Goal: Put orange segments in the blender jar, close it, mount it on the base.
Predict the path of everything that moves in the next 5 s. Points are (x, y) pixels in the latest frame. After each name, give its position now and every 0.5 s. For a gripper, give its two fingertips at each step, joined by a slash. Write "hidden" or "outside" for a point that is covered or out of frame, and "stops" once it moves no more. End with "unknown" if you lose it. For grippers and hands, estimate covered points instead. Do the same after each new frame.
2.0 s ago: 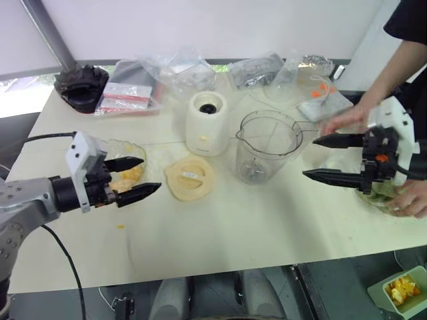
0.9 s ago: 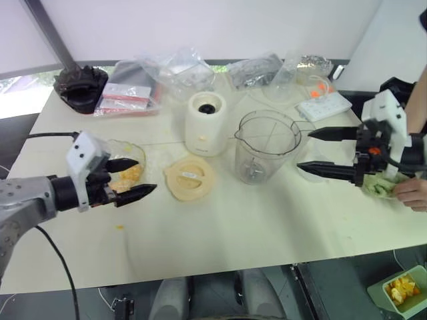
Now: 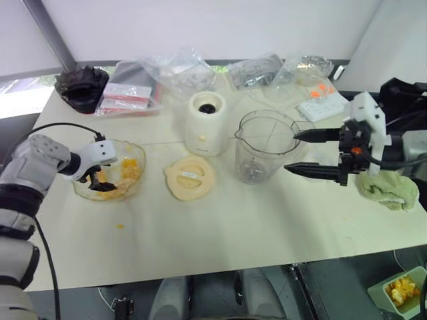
peeled orange segment: (127, 179) (127, 179) (127, 179) (127, 179) (129, 163) (125, 93) (251, 76) (275, 116) (265, 168) stops
left gripper: (117, 188)/(101, 169) (127, 188)/(116, 168) (131, 186)/(124, 170) (133, 183)/(129, 171) (135, 169)/(124, 157) (139, 104)/(123, 92) (260, 93)/(247, 75) (280, 130)/(272, 108) (292, 114)/(284, 83) (267, 130)/(259, 102) (246, 156)/(237, 129)
right gripper: (284, 167)/(293, 137) (283, 161)/(293, 131) (282, 160)/(293, 130) (280, 158)/(292, 128) (276, 157)/(288, 127) (277, 159)/(290, 129) (298, 166)/(323, 137) (314, 182)/(350, 158) (327, 188)/(368, 169) (339, 186)/(379, 174) (345, 180)/(383, 174)

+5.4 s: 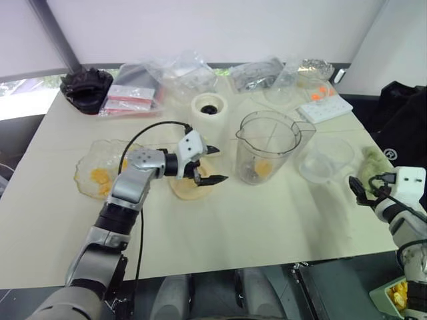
translucent plastic measuring cup: (326, 159) (326, 159) (326, 159) (327, 159) (329, 162) (331, 161) (344, 149) (373, 108) (347, 96) (329, 101) (331, 104)
left gripper: (228, 177)/(220, 151) (229, 176)/(221, 149) (229, 175)/(221, 148) (229, 174)/(221, 147) (228, 174)/(220, 146) (227, 173)/(219, 145) (230, 173)/(222, 145) (233, 173)/(225, 145) (240, 170)/(230, 142) (240, 167)/(229, 140) (240, 166)/(229, 139)
right gripper: (350, 176)/(386, 173) (347, 174)/(380, 171) (346, 171)/(377, 168) (348, 168)/(371, 166) (353, 166)/(362, 164) (355, 166)/(360, 165) (369, 152)/(375, 150) (407, 109)/(412, 107) (385, 76)/(391, 74) (366, 72)/(372, 69) (367, 79)/(374, 76)

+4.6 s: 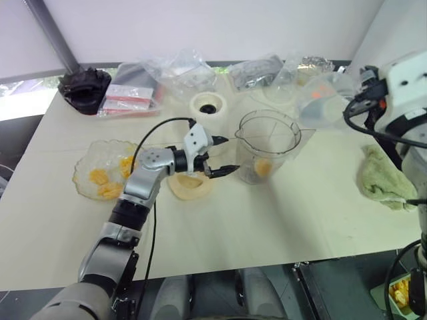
translucent plastic measuring cup: (327, 102) (332, 104) (371, 115) (361, 143) (347, 154) (344, 157) stops
left gripper: (240, 166)/(229, 139) (240, 166)/(229, 139) (239, 166)/(228, 139) (239, 166)/(228, 139) (238, 165)/(228, 137) (240, 165)/(230, 138) (234, 161)/(224, 133) (222, 167)/(216, 144) (210, 176)/(207, 156) (199, 184)/(198, 169) (198, 180)/(197, 171)
right gripper: (363, 73)/(370, 69) (368, 80)/(375, 78) (406, 110)/(412, 109) (389, 144)/(395, 143) (370, 160)/(377, 159) (366, 161)/(392, 160) (367, 184)/(398, 187) (357, 179)/(393, 181) (344, 171)/(382, 170) (330, 163)/(372, 159) (308, 165)/(344, 162)

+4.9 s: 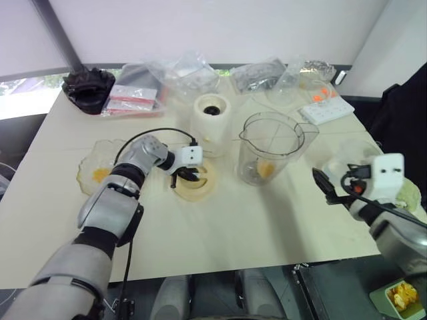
peeled orange segment: (265, 168) (265, 168) (265, 168) (258, 167) (233, 173) (226, 175) stops
clear blender jar: (266, 147) (266, 147) (266, 147) (259, 145) (230, 151) (222, 154) stops
pale yellow blender lid: (194, 180) (187, 178) (187, 167) (181, 142) (213, 102) (223, 124) (220, 140) (219, 144) (220, 145) (220, 144) (216, 145)
left gripper: (199, 180)/(199, 171) (193, 179)/(191, 171) (192, 167)/(189, 159) (186, 142)/(181, 132) (220, 101)/(214, 88) (230, 123)/(226, 110) (227, 142)/(225, 131) (227, 145)/(226, 136) (230, 144)/(227, 135) (230, 142)/(226, 133) (236, 118)/(224, 108)
right gripper: (312, 167)/(348, 164) (294, 158)/(325, 153) (285, 143)/(312, 139) (286, 139)/(294, 136) (259, 144)/(266, 142) (253, 147)/(259, 145) stops

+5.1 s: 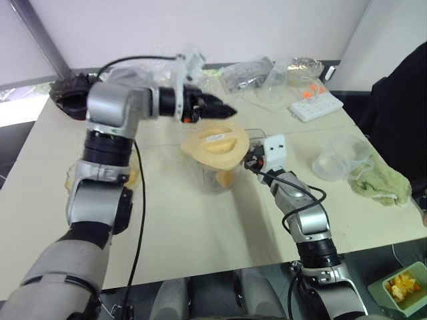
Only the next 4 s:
peeled orange segment: (224, 177) (248, 141) (263, 95) (216, 77) (209, 90) (210, 95) (210, 99) stops
clear blender jar: (220, 155) (245, 116) (261, 63) (207, 45) (201, 64) (200, 69) stops
pale yellow blender lid: (216, 145) (244, 96) (264, 31) (204, 4) (199, 24) (198, 34) (199, 37) (195, 37) (195, 37)
left gripper: (238, 112)/(223, 102) (207, 145)/(191, 135) (189, 170)/(171, 160) (191, 175)/(171, 166) (187, 174)/(167, 167) (188, 174)/(168, 166) (190, 175)/(169, 167) (189, 174)/(169, 165) (185, 167)/(165, 159)
right gripper: (250, 149)/(256, 147) (278, 108)/(285, 106) (299, 55)/(306, 53) (244, 36)/(251, 34) (235, 53)/(242, 51) (234, 59)/(241, 57) (233, 66)/(244, 63) (230, 92)/(256, 85) (246, 143)/(264, 124)

